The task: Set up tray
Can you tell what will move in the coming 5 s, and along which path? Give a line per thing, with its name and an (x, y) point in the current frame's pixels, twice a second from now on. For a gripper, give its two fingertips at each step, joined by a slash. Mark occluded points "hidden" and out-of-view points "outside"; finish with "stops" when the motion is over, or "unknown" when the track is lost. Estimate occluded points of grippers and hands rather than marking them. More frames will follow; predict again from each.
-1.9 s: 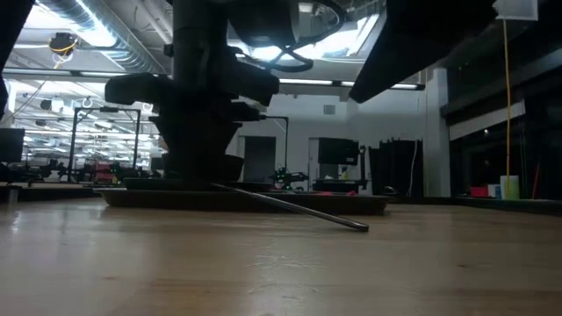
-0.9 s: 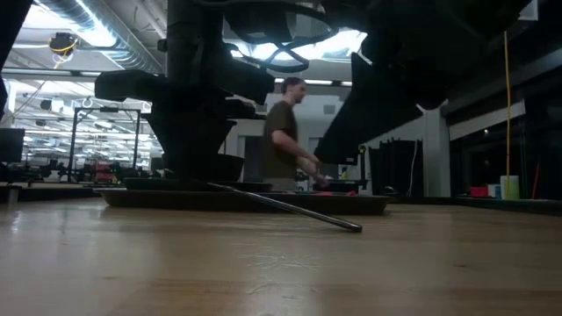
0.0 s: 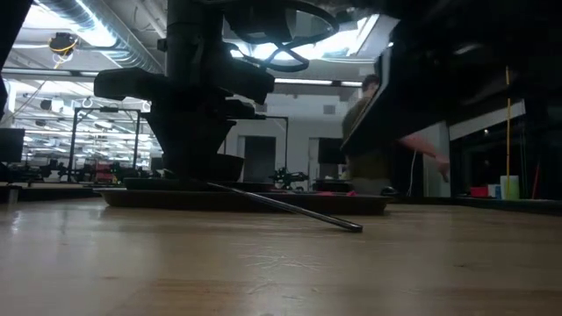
pair of metal chopsticks: (278, 204) (274, 204) (275, 200) (281, 194) (283, 192) (284, 192) (284, 192) (284, 192) (283, 192) (281, 192) (279, 190)
robot's left gripper: (197, 181)/(186, 182) (197, 181)/(186, 182) (195, 177)/(184, 179) (204, 162)/(193, 163) stops
robot's right gripper: (341, 161)/(340, 159) (343, 173)/(345, 167) (356, 181)/(360, 173) (328, 172)/(336, 165) (290, 187)/(302, 176) (271, 186)/(284, 179) (258, 209)/(271, 198) (245, 199)/(259, 194) (246, 196)/(256, 193) (250, 192)/(253, 192) (246, 190)/(250, 190)

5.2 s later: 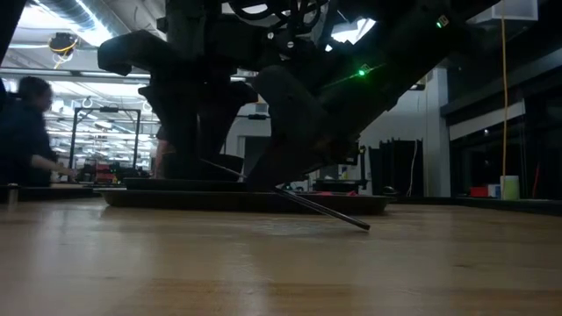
pair of metal chopsticks: (278, 190) (281, 191) (282, 178) (286, 125) (320, 89) (333, 90) (326, 115) (332, 121) (336, 126) (336, 155) (335, 180)
robot's left gripper: (212, 162)/(194, 163) (197, 119)/(173, 115) (177, 76)/(163, 71) (154, 39)/(140, 36) (134, 30)/(122, 27) (133, 28)/(122, 23) (149, 50)/(145, 47) (150, 43)/(146, 42) (151, 37)/(147, 35) stops
robot's right gripper: (246, 190)/(251, 190) (244, 192)/(248, 191) (245, 182)/(249, 182) (259, 121)/(264, 122) (280, 79)/(285, 81) (313, 86)/(318, 87) (316, 116)/(321, 116) (318, 117)/(323, 117) (331, 128)/(336, 128) (325, 158)/(330, 158) (328, 185)/(333, 185)

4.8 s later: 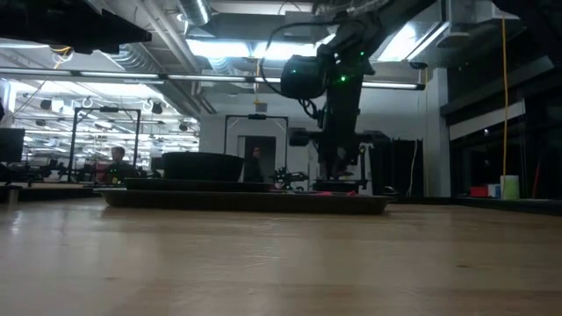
pair of metal chopsticks: (335, 178) (335, 183) (335, 189) (334, 196) hidden hidden hidden hidden hidden hidden hidden
robot's left gripper: (151, 37)/(147, 36) (151, 37)/(147, 36) (151, 37)/(147, 36) (151, 37)/(147, 36) (151, 37)/(147, 36) (151, 37)/(147, 35) (151, 37)/(147, 35) (151, 38)/(147, 37) (131, 22)/(131, 21) (130, 45)/(130, 44) (133, 47)/(133, 46)
robot's right gripper: (328, 179)/(333, 180) (328, 187)/(333, 187) (328, 193)/(333, 193) (329, 204)/(334, 204) (329, 202)/(334, 202) (330, 201)/(335, 201) (325, 199)/(338, 199) (323, 170)/(338, 170) (339, 118)/(339, 118) (344, 132)/(344, 132) (344, 110)/(344, 111)

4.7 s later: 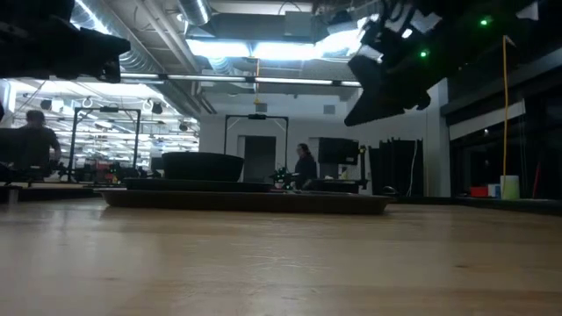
robot's left gripper: (128, 45)/(128, 45) (143, 57)/(143, 57) (154, 72)/(154, 72) (155, 76)/(155, 76) (156, 80)/(156, 80) stops
robot's right gripper: (344, 127)/(344, 127) (346, 112)/(346, 112) (342, 97)/(342, 97) (397, 90)/(397, 90) (409, 65)/(409, 65) (411, 77)/(409, 80) (420, 81)/(417, 84) (464, 66)/(459, 69) (490, 48)/(484, 51) stops

